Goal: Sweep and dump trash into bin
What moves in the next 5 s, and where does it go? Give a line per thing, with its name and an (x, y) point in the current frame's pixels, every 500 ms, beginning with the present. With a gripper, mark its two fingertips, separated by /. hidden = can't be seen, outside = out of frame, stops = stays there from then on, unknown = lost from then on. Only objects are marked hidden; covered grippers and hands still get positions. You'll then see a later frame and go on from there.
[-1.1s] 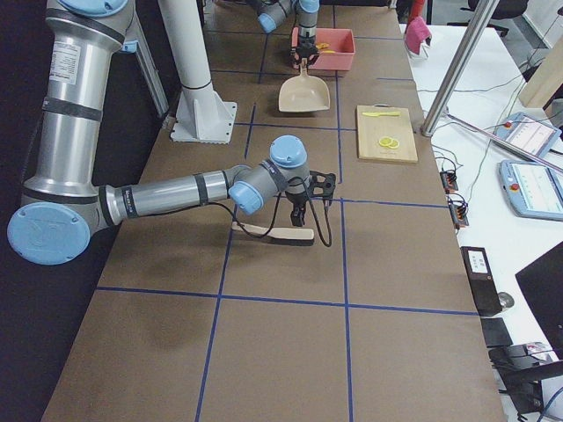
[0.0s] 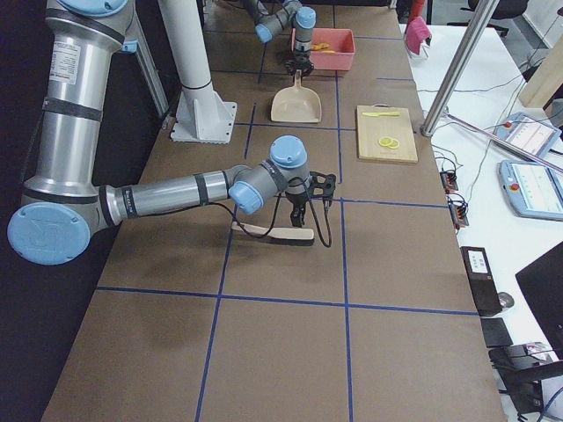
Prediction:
robot's left gripper: (299, 82)/(293, 81) (305, 81)/(288, 79) (314, 67)/(296, 67) (327, 44)/(309, 47) (344, 11)/(331, 21) (336, 2)/(330, 14) outside/(326, 2) outside/(326, 0) outside/(324, 1) outside/(321, 2) outside/(316, 1)
robot's right gripper: (307, 198)/(302, 223) (307, 198)/(302, 223) (308, 197)/(303, 222) (308, 196)/(303, 221) (309, 196)/(304, 221) (310, 194)/(306, 220) (313, 199)/(308, 225) (312, 220)/(310, 248) (296, 255)/(295, 287) (293, 277)/(291, 311) (299, 280)/(294, 314)

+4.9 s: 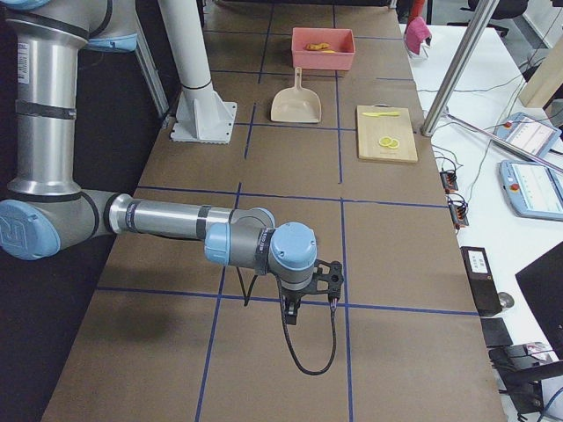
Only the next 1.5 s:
robot's right gripper: (297, 281)/(293, 314) (305, 277)/(301, 310) stops

